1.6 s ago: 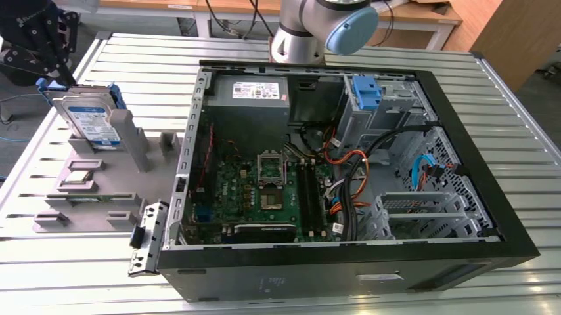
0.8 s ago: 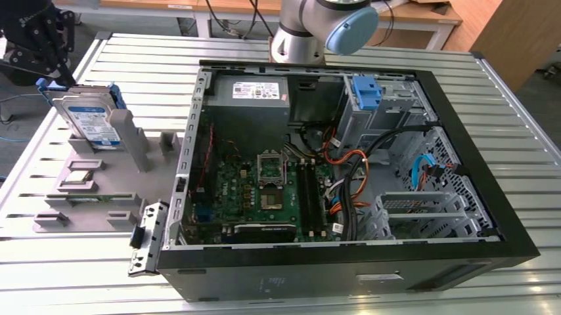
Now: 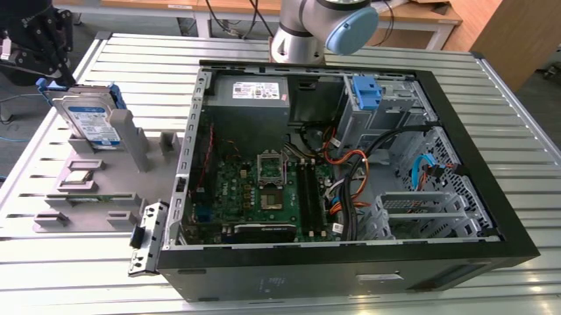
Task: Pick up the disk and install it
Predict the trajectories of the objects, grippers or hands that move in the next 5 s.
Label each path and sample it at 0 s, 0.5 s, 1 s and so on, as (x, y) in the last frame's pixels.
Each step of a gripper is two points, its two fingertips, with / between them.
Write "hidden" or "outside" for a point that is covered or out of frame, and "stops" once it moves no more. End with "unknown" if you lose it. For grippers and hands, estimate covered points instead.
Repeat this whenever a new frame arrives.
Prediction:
gripper: (69, 92)/(69, 92) (69, 92)/(69, 92) (69, 92)/(69, 92) (71, 92)/(70, 92) (75, 92)/(75, 92) (78, 92)/(78, 92) stops

